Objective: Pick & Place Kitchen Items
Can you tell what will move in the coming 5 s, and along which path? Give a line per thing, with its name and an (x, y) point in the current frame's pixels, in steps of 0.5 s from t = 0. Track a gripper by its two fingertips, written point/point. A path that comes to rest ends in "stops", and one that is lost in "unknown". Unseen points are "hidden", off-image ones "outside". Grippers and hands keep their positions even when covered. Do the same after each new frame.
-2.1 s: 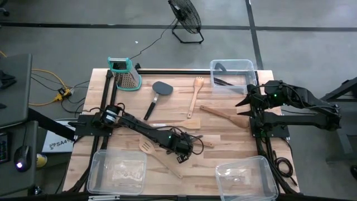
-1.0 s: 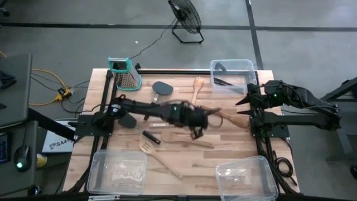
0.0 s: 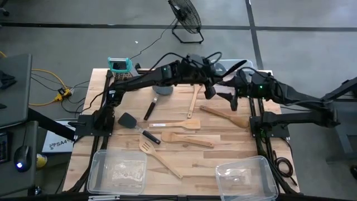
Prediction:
black plastic spoon: (233, 69) (233, 68) (232, 68) (231, 68) (230, 68) (229, 68) (229, 68) (228, 65) (227, 63) (227, 62) (227, 66)
robot's left gripper: (222, 77)/(222, 78) (225, 74)/(225, 75) (225, 74)/(225, 75) (225, 75)/(225, 75) (225, 75)/(225, 76) (224, 75)/(224, 75) (223, 75)/(223, 75) (222, 73)/(222, 73) (211, 65)/(211, 65) (208, 70)/(208, 70) (213, 79)/(213, 79)
robot's right gripper: (217, 93)/(219, 84) (210, 84)/(213, 76) (210, 82)/(211, 78) (211, 80)/(211, 80) (211, 81)/(211, 81) (211, 82)/(211, 82) (213, 83)/(213, 83) (219, 84)/(219, 84) (222, 79)/(222, 79) (226, 76)/(226, 76) (230, 74)/(230, 74)

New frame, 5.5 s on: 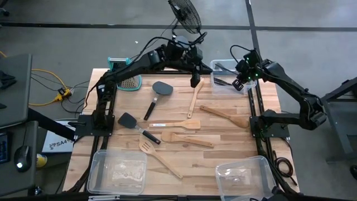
black plastic spoon: (228, 70) (227, 71) (227, 71) (227, 73) (226, 77) (225, 82) stops
robot's left gripper: (213, 72)/(213, 72) (214, 85)/(214, 85) (187, 84)/(187, 84) (167, 84)/(167, 84) (167, 84)/(167, 84) (166, 84)/(166, 84) (158, 80)/(162, 83) (153, 87)/(157, 90) (151, 96)/(156, 99) (150, 101)/(156, 104) (149, 102)/(157, 106)
robot's right gripper: (237, 78)/(237, 78) (236, 79)/(236, 79) (237, 79)/(237, 79) (236, 81)/(236, 81) (236, 81)/(236, 81) (235, 82)/(238, 80) (236, 78)/(240, 76) (235, 69)/(238, 68) (235, 69)/(237, 67) stops

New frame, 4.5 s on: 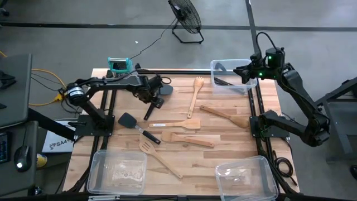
round black spatula: (158, 98) (158, 98) (158, 98) (160, 98) (168, 95) (182, 84) (185, 72) (184, 60) (183, 60) (183, 61) (181, 63)
robot's left gripper: (150, 101)/(156, 104) (149, 102)/(157, 106) (149, 103)/(155, 107) (151, 105)/(154, 107) (164, 103)/(166, 104) (181, 94)/(183, 94) (188, 82)/(188, 82) (188, 70)/(188, 72) (188, 71)/(188, 73) (189, 74)/(188, 77) (189, 74)/(188, 78)
robot's right gripper: (233, 70)/(236, 68) (233, 71)/(235, 69) (233, 71)/(235, 69) (233, 71)/(235, 69) (231, 75)/(232, 72) (224, 83)/(224, 78) (208, 83)/(208, 79) (194, 84)/(195, 81) (189, 86)/(190, 80) (185, 85)/(186, 80) (186, 85)/(186, 83)

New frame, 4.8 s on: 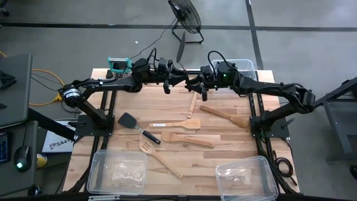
round black spatula: (183, 61) (177, 66) (190, 69) (209, 89) (224, 119) (238, 144) (247, 156) (249, 163) (250, 169) (254, 172) (255, 174)
robot's left gripper: (189, 74)/(188, 77) (189, 76)/(188, 83) (183, 82)/(182, 88) (175, 92)/(174, 99) (176, 103)/(176, 111) (175, 107)/(175, 115) stops
robot's right gripper: (186, 85)/(186, 83) (189, 85)/(190, 83) (205, 84)/(206, 82) (227, 99)/(228, 97) (250, 121)/(249, 119) (268, 136)/(267, 135) (279, 144)/(278, 143) (274, 153)/(274, 151) (268, 161)/(268, 158) (268, 166)/(267, 161) (273, 169)/(273, 161)

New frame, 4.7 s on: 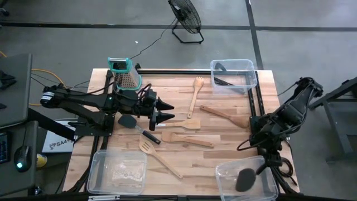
robot's left gripper: (174, 108)/(175, 116) (174, 107)/(175, 115) (171, 101)/(174, 108) (156, 106)/(159, 112) (145, 113)/(144, 121) (141, 118)/(137, 125) (139, 122)/(134, 130) (142, 119)/(136, 128) (141, 121)/(135, 128) (139, 123)/(135, 128) (138, 124)/(137, 126)
robot's right gripper: (270, 167)/(269, 161) (272, 168)/(272, 159) (243, 143)/(243, 134) (230, 121)/(232, 113) (221, 103)/(225, 95) (219, 95)/(223, 88) (220, 91)/(222, 83) stops

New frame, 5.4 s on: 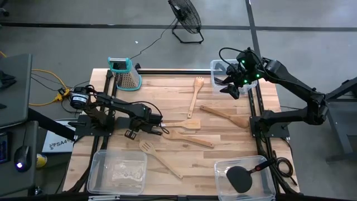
rectangular black spatula: (137, 126) (142, 125) (159, 114) (176, 104) (192, 93) (196, 94) (199, 95) (199, 95) (199, 96) (203, 97) (211, 97)
robot's left gripper: (136, 125)/(135, 127) (142, 125)/(141, 126) (164, 114)/(163, 116) (188, 99)/(188, 101) (195, 97)/(194, 98) (201, 99)/(200, 100) (202, 97)/(201, 99) (202, 97)/(201, 99) (202, 97)/(201, 99) (203, 93)/(201, 97) (196, 81)/(197, 85)
robot's right gripper: (220, 91)/(222, 84) (220, 92)/(221, 84) (219, 92)/(220, 85) (216, 92)/(216, 84) (213, 86)/(212, 78) (209, 82)/(206, 74) (204, 86)/(199, 79) (202, 82)/(200, 79) (202, 81)/(200, 79) (202, 82)/(200, 81) (212, 78)/(211, 77)

